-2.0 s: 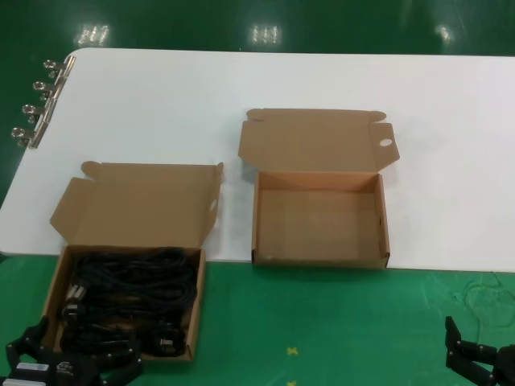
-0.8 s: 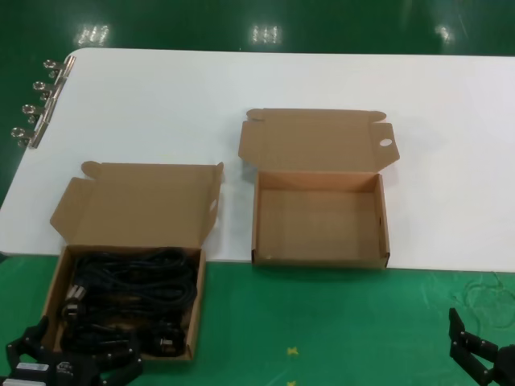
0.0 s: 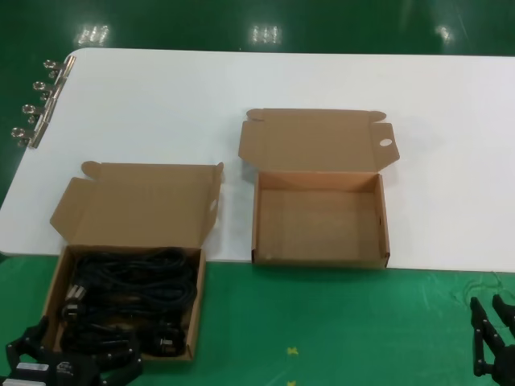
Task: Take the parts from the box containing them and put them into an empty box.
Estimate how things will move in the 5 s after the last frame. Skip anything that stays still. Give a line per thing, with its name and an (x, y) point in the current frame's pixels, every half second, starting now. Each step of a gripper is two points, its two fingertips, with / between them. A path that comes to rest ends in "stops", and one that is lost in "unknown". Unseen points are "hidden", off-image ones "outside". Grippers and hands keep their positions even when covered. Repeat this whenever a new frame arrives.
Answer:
robot's left gripper: (52, 321)/(139, 330) (52, 321)/(139, 330) (52, 321)/(139, 330) (52, 320)/(139, 329) (66, 294)/(146, 320) (119, 249)/(165, 320) (139, 241)/(141, 321) (133, 248)/(126, 323) (137, 252)/(131, 320) (134, 260)/(129, 314) (129, 280)/(127, 304)
robot's right gripper: (471, 323)/(497, 321) (478, 321)/(488, 320) (478, 321)/(488, 320) (469, 323)/(499, 321) (456, 329)/outside (449, 335)/outside (447, 337)/outside stops

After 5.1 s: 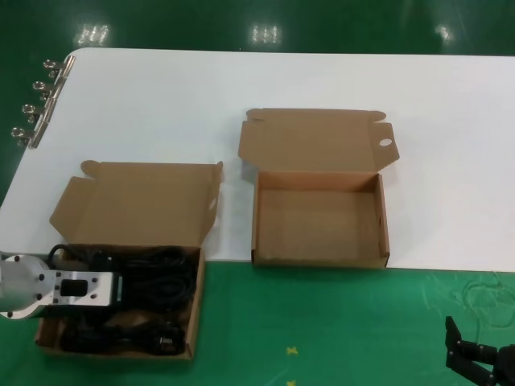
black coiled power cord: (131, 287) (121, 281) (175, 244) (295, 207) (339, 197) (343, 204) (337, 215) stops
robot's left gripper: (129, 281)/(127, 302) (119, 279)/(118, 290) (173, 238)/(173, 249) (285, 202)/(284, 213) (332, 195)/(331, 206) (325, 172)/(325, 187) (337, 137)/(340, 171) (323, 134)/(336, 192) (274, 159)/(314, 224) (217, 195)/(277, 249) (155, 239)/(228, 276)

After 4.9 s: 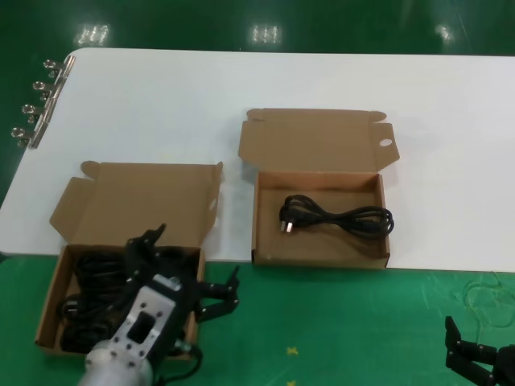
robot's left gripper: (168, 230)/(239, 270) (101, 280)/(182, 301) (61, 311)/(147, 321) (57, 314)/(144, 323) (53, 317)/(141, 325) (49, 320)/(137, 327) (45, 323)/(134, 329) stops

